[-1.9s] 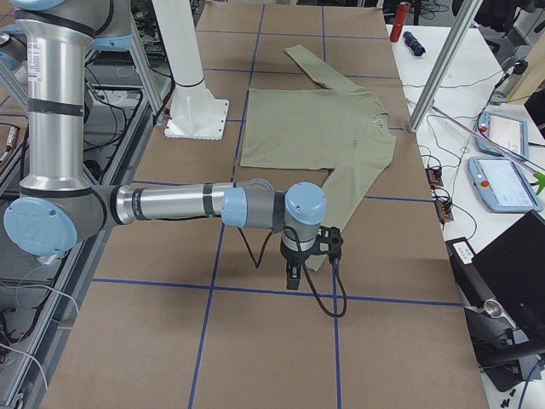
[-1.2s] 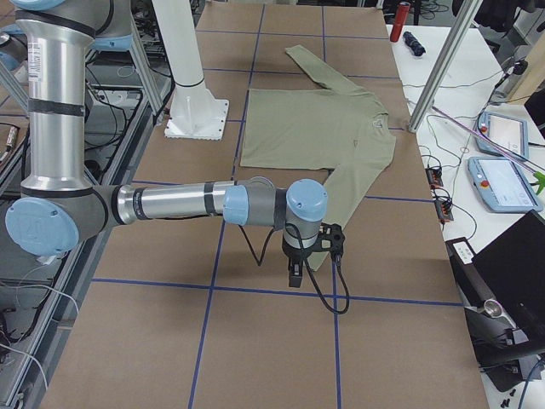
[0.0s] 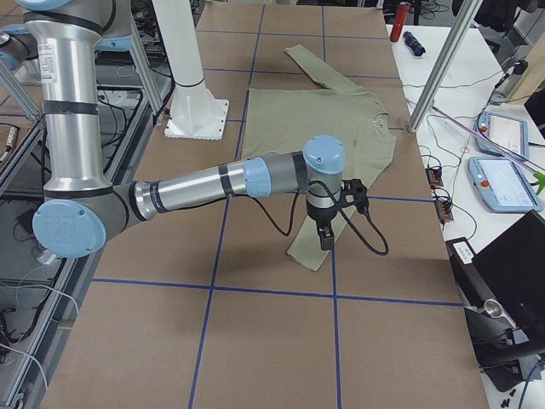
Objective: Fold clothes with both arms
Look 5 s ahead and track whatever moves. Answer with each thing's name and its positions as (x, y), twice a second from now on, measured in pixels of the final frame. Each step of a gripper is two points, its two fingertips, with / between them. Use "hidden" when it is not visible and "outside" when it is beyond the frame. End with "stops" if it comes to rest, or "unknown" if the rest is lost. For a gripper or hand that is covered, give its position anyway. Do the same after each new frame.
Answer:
robot's right gripper: (318, 220)/(325, 247) (328, 225)/(333, 251) (321, 244)/(323, 269) (315, 250)/(317, 272) (312, 254)/(314, 276) (311, 256)/(313, 275) (312, 259)/(313, 271) (316, 256)/(316, 256) (326, 222)/(326, 223) (333, 163)/(333, 163) (345, 114)/(345, 115)

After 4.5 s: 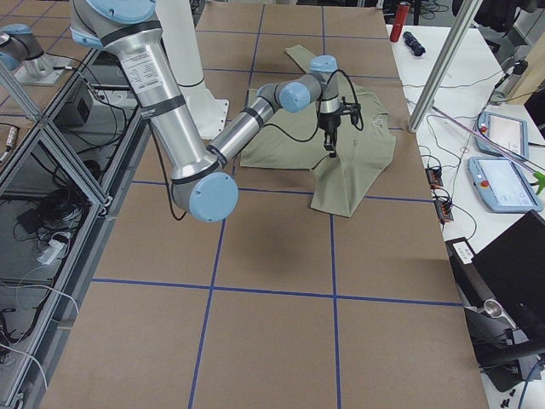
robot's left gripper: outside outside outside outside outside outside outside outside/(320, 2) (310, 16)/(310, 21) (294, 33)/(295, 36) (288, 41)/(288, 44)
robot's right gripper: (333, 159)/(333, 159) (346, 111)/(346, 112) (351, 86)/(351, 86) (343, 79)/(343, 79) (342, 70)/(342, 70) (344, 61)/(344, 66) (349, 59)/(349, 70) (359, 82)/(362, 94) (359, 109)/(363, 125) (357, 113)/(362, 128) (356, 112)/(361, 128)

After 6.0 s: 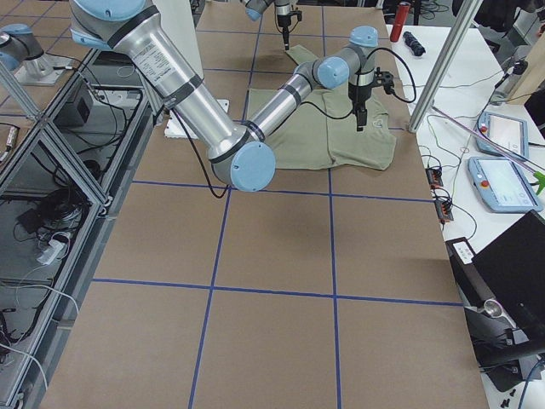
robot's left gripper: (287, 47)/(287, 52) (286, 50)/(286, 54) (286, 52)/(286, 54) (289, 50)/(289, 50) (310, 46)/(310, 47) (339, 53)/(339, 53) (359, 69)/(359, 69) (353, 104)/(353, 105) (341, 123)/(340, 124) (337, 112)/(333, 121) (326, 83)/(321, 91)
robot's right gripper: (355, 115)/(360, 131) (355, 116)/(359, 131) (355, 115)/(359, 131) (355, 114)/(359, 130) (355, 113)/(359, 129) (355, 113)/(359, 129) (357, 115)/(361, 131) (358, 117)/(362, 134) (357, 118)/(361, 135) (356, 120)/(360, 136) (343, 115)/(344, 132)

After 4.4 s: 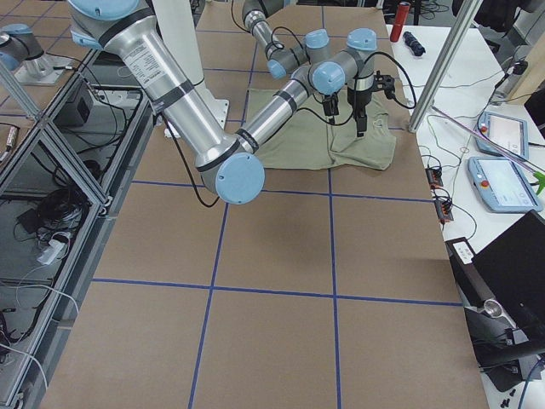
robot's left gripper: (337, 117)/(333, 124) (330, 89)/(324, 97) (313, 66)/(307, 73) (293, 57)/(291, 62) (268, 74)/(268, 78) (258, 82)/(259, 88) (252, 90)/(253, 96) (252, 90)/(252, 96) (252, 91)/(252, 97) stops
robot's right gripper: (356, 119)/(360, 136) (348, 117)/(350, 134) (315, 112)/(315, 129) (285, 114)/(282, 132) (271, 124)/(265, 142) (267, 130)/(262, 149) stops

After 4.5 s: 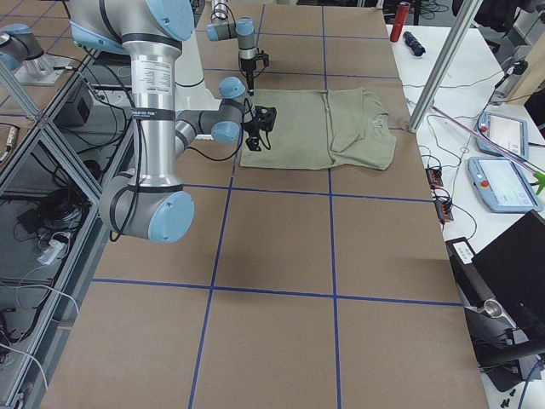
olive green long-sleeve shirt: (316, 129) (316, 128) (315, 128) (315, 127) (314, 127) (314, 127) (314, 127) (314, 125) (309, 122) (292, 118) (299, 120)
robot's left gripper: (252, 93)/(252, 97) (252, 95)/(252, 95) (253, 91)/(253, 91) (256, 86)/(256, 86) (256, 83)/(256, 83) (256, 83)/(256, 83) (256, 82)/(256, 82) (255, 81)/(256, 82) (248, 69)/(248, 69) (236, 44)/(236, 44) (273, 62)/(273, 63)
robot's right gripper: (265, 132)/(260, 150) (265, 133)/(260, 151) (264, 137)/(256, 155) (258, 139)/(250, 157) (251, 146)/(244, 162) (247, 152)/(241, 167) (246, 155)/(241, 168) (245, 159)/(244, 160) (239, 137)/(238, 138) (231, 115)/(230, 116) (273, 119)/(273, 120)

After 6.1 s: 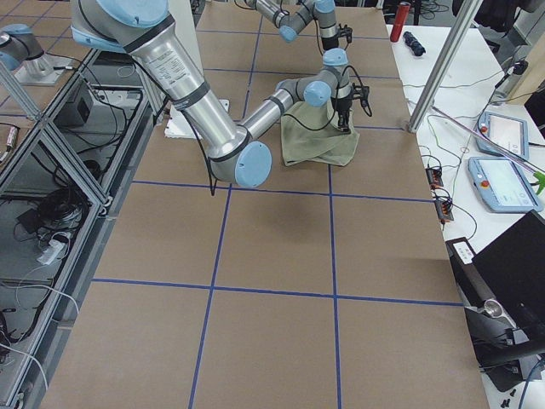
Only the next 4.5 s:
robot's left gripper: (335, 73)/(335, 74) (335, 84)/(335, 85) (333, 86)/(333, 87) (329, 76)/(327, 83) (303, 73)/(301, 80) (291, 81)/(290, 87) (289, 87)/(287, 92) (288, 90)/(287, 92) (288, 89)/(288, 89) (312, 76)/(312, 76)
robot's right gripper: (347, 131)/(346, 131) (357, 144)/(356, 145) (358, 146)/(357, 151) (357, 134)/(355, 148) (356, 131)/(354, 146) stops

